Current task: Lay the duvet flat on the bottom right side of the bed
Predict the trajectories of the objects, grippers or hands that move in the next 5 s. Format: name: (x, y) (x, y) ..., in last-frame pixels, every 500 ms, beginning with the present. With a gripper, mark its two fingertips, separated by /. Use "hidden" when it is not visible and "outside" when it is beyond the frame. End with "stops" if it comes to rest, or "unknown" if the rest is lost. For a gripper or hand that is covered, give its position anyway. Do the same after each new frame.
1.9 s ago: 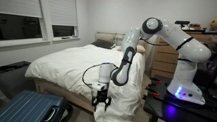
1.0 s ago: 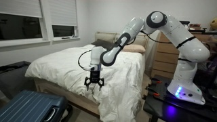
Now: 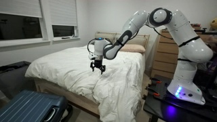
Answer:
gripper: (93, 71)/(101, 74) (99, 70)/(106, 72) (102, 72)/(109, 74) (105, 75)/(111, 76) (106, 76)/(109, 77) (107, 79)/(107, 79) (110, 82)/(110, 82) (112, 82)/(112, 82) (112, 80)/(113, 80) (113, 78)/(113, 77) (115, 76)/(115, 76)

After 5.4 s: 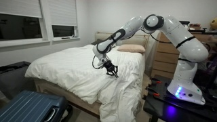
gripper: (117, 78)/(118, 78) (113, 86)/(118, 82) (115, 88)/(123, 84) (117, 90)/(124, 87) (114, 86)/(121, 85) (118, 87)/(121, 87) (122, 88)/(122, 88) (125, 88)/(126, 88) (128, 84)/(128, 84) (132, 80)/(132, 80) (131, 77)/(131, 76)

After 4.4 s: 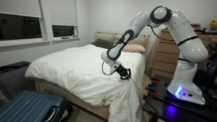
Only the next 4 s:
gripper: (132, 81)/(132, 81) (131, 77)/(131, 77) (130, 74)/(130, 74) (131, 73)/(133, 71) (127, 75)/(134, 67) (114, 76)/(123, 71) (108, 75)/(117, 71) (105, 70)/(114, 68) (105, 65)/(114, 64)

